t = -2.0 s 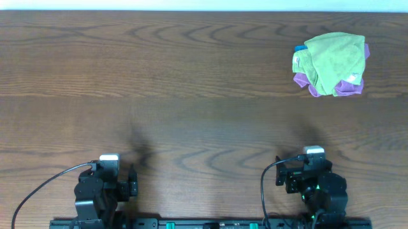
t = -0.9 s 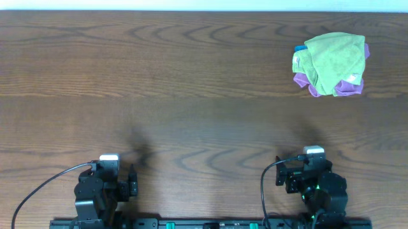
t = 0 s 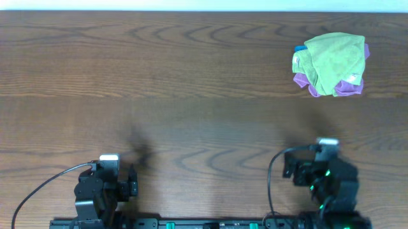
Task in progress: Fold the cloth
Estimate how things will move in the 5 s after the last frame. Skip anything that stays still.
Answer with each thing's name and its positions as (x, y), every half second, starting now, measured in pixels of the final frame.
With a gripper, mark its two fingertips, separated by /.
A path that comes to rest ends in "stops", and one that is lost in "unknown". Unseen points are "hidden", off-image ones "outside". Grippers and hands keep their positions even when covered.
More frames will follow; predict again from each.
green cloth: (335, 62) (335, 62) (335, 62) (335, 62) (334, 59) (333, 52) (279, 76) (225, 96) (209, 116) (205, 120) (205, 120)
robot's right gripper: (288, 149)/(321, 151) (321, 90)/(358, 101) (338, 45)/(371, 57) (330, 42)/(360, 52) (341, 49)/(341, 49) (350, 33)/(350, 33) (273, 66)/(273, 66) (211, 88)/(215, 83) (205, 111)/(226, 95) (242, 108)/(266, 102) (240, 133)/(260, 129)

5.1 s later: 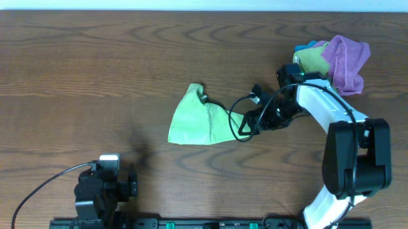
robot's left gripper: (99, 165)/(132, 165) (99, 165)/(132, 165) (99, 165)/(132, 165) (99, 165)/(132, 165) (99, 165)/(132, 165) (106, 148)/(139, 151) (132, 128)/(157, 130) (151, 125)/(166, 113) (160, 137)/(170, 118) (166, 136)/(173, 116) (175, 138)/(184, 121)
robot's right gripper: (239, 133)/(259, 129) (239, 133)/(256, 129) (239, 131)/(253, 128) (236, 131)/(245, 129) (241, 132)/(241, 132) (245, 119)/(245, 119) stops

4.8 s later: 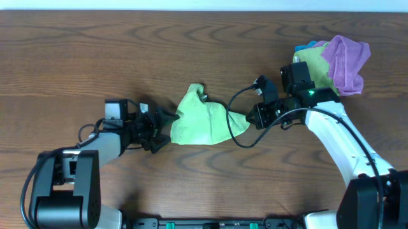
green cloth: (205, 120) (207, 120) (208, 120) (209, 114) (215, 98) (217, 80) (203, 52) (219, 48) (218, 56) (217, 65) (213, 84)
robot's left gripper: (172, 138)/(180, 118) (176, 138)/(184, 123) (182, 137)/(185, 134) (186, 127)/(186, 127) (190, 71)/(190, 71) (175, 47)/(175, 46) (165, 19)/(165, 18) (169, 27)/(170, 27) (166, 22)/(166, 21) (171, 56)/(172, 56) (169, 94)/(170, 94)
robot's right gripper: (247, 119)/(247, 119) (247, 119)/(247, 119) (247, 119)/(247, 119) (246, 117)/(246, 117) (251, 97)/(251, 97) (263, 69)/(263, 69) (264, 31)/(264, 31) (267, 42)/(267, 42) (276, 16)/(276, 16) (272, 65)/(272, 65) (267, 89)/(267, 89)

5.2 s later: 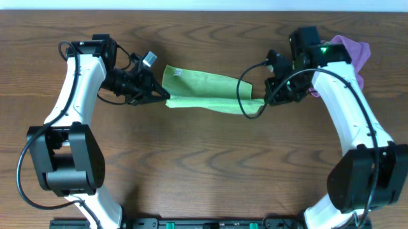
robot's left gripper: (168, 98)/(169, 98) (171, 127)/(171, 127) (171, 102)/(171, 102) (167, 78)/(167, 78) (168, 79)/(169, 79) (166, 80)/(170, 78) (154, 81)/(168, 73) (179, 71)/(179, 71) (179, 86)/(179, 86) stops
robot's right gripper: (265, 102)/(265, 102) (264, 124)/(264, 124) (260, 96)/(260, 96) (255, 83)/(255, 83) (255, 79)/(255, 79) (251, 84)/(255, 83) (247, 87)/(264, 83) (248, 77)/(270, 78) (241, 82)/(259, 87) (239, 88)/(256, 93) (233, 90)/(239, 92)

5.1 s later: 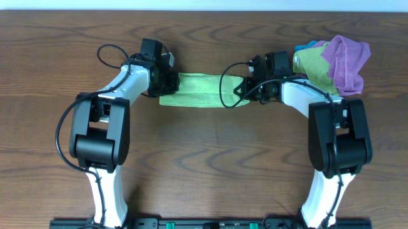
green cloth: (205, 90) (201, 88) (191, 86) (187, 85) (185, 86) (184, 86) (183, 87) stops
robot's left gripper: (178, 89)/(178, 89) (178, 89)/(178, 89) (178, 89)/(178, 89) (178, 89)/(178, 88) (177, 86)/(178, 86) (160, 62)/(160, 62) (150, 62)/(151, 62) (150, 62)/(151, 62) (144, 63)/(147, 63) (134, 76)/(157, 65) (151, 99)/(168, 83)
robot's right gripper: (236, 91)/(236, 91) (234, 78)/(234, 78) (211, 75)/(211, 75) (194, 74)/(194, 74) (194, 76)/(194, 76) (188, 78)/(188, 78) (181, 80)/(181, 80) (162, 84)/(174, 80) (164, 86)/(180, 82) (202, 78)/(228, 71) (276, 99)/(305, 97)

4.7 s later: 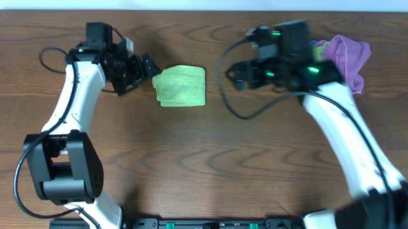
green cloth: (180, 87) (180, 87) (180, 87) (180, 87) (177, 80) (159, 49) (142, 24) (131, 23) (128, 31) (126, 36) (126, 41)
robot's left gripper: (140, 86)/(161, 74) (156, 105)/(170, 87) (162, 107)/(175, 88) (165, 106)/(178, 87) (170, 100)/(181, 84) (181, 83)/(182, 82) (126, 17)/(127, 16) (129, 26)/(130, 26) (134, 41)/(135, 40) (118, 47)/(125, 36) (96, 53)/(105, 34)
robot's right gripper: (233, 73)/(261, 66) (286, 117)/(315, 117) (285, 126)/(314, 126) stops

